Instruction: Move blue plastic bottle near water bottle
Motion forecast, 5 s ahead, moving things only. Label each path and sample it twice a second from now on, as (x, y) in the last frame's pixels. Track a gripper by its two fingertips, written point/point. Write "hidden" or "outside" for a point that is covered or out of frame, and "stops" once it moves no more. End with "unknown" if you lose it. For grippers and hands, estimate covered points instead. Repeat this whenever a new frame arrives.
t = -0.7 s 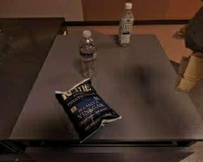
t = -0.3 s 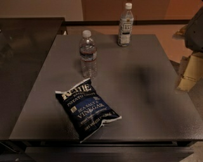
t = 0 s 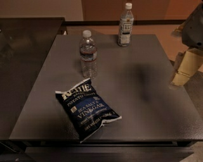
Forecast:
robot gripper: (173, 87)/(174, 34) (156, 73)/(167, 29) (145, 65)/(160, 33) (140, 60)/(155, 37) (139, 53)/(152, 36) (134, 48)/(146, 34) (128, 46)/(141, 34) (122, 45)/(134, 33) (118, 42)/(130, 31) (116, 38)/(127, 29) (116, 33)/(125, 27)

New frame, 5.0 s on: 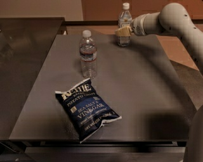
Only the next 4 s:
white-labelled plastic tea bottle: (125, 27) (126, 26) (125, 28) (123, 33) (120, 40) (114, 49) (111, 54) (110, 58) (109, 61)
robot gripper: (116, 33)/(125, 27) (119, 32)/(126, 25) (118, 35)/(125, 27) (116, 40)/(123, 31) (112, 48)/(119, 37) (108, 59)/(115, 45) (106, 64)/(112, 50) (106, 68)/(112, 54) (106, 72)/(111, 57)

